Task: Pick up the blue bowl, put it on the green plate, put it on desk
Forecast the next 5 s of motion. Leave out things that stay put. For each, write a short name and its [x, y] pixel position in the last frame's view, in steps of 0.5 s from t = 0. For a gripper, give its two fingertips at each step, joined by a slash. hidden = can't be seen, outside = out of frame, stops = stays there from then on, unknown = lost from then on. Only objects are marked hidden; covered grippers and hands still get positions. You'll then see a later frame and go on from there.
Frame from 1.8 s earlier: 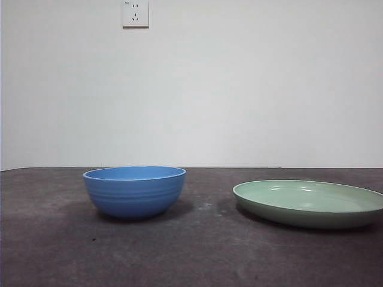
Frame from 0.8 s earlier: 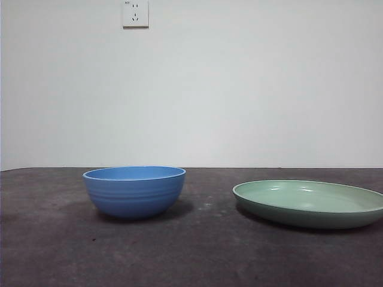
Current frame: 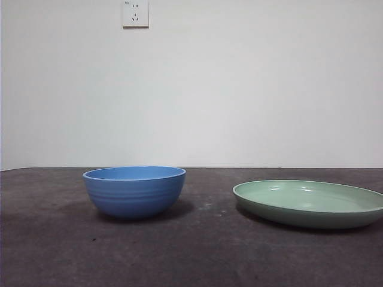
blue bowl: [134, 192] [134, 192] [134, 192] [134, 192] [134, 192] [134, 192] [134, 192] [137, 189] [214, 130] [280, 151] [299, 182]
left gripper: outside outside outside [14, 58]/[54, 13] [48, 114]/[89, 91] [76, 163]/[113, 157] [92, 181]/[105, 179] [96, 175]/[104, 174] [170, 126]/[177, 123] [234, 147]/[239, 144] [252, 172]/[257, 170]

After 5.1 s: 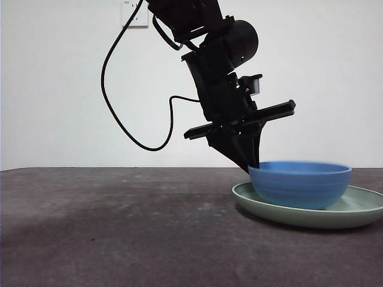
left gripper: [253, 176]/[257, 173] [224, 128]/[247, 121] [169, 39]/[190, 23] [97, 42]/[114, 12] [72, 38]/[87, 4] [77, 34]/[90, 1] stops
right gripper: outside outside outside outside outside outside outside [378, 132]/[382, 140] [364, 185]/[382, 194] [364, 191]/[382, 200] [363, 199]/[382, 208]

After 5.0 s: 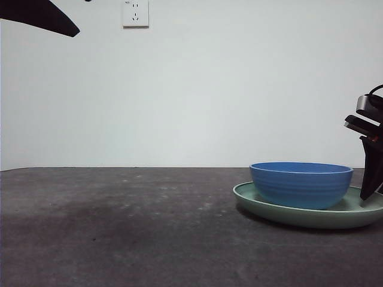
blue bowl: [302, 188] [301, 186] [287, 140] [242, 122] [198, 142] [189, 174] [188, 185] stops
green plate: [310, 204] [310, 204] [299, 157] [250, 141] [205, 161] [196, 192] [194, 202] stops
left gripper: [77, 34]/[90, 1] [72, 38]/[87, 2] [72, 38]/[87, 3] [72, 38]/[87, 3] [72, 38]/[87, 3] [72, 38]/[87, 3] [70, 40]/[86, 4] [68, 41]/[84, 5] stops
right gripper: [363, 199]/[382, 209] [370, 199]/[376, 203] [354, 147]/[360, 150] [308, 133]/[313, 135] [265, 153]/[270, 156] [256, 185]/[260, 187] [253, 192]/[261, 197] [253, 183]/[268, 191] [270, 117]/[288, 128] [308, 39]/[327, 57] [345, 1]/[364, 15]

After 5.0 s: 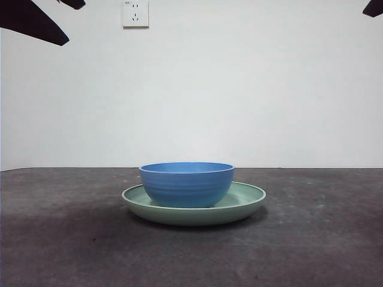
left gripper: [66, 43]/[82, 7] [66, 43]/[81, 8] [70, 32]/[77, 19] [71, 29]/[76, 22] outside outside outside outside outside outside outside
right gripper: [347, 0]/[366, 14] [348, 0]/[366, 14] [354, 0]/[361, 4] [354, 0]/[359, 1] [354, 0]/[359, 1] [354, 0]/[359, 1] [354, 0]/[359, 1] [354, 0]/[359, 1] [354, 0]/[359, 1] [354, 0]/[359, 1] outside

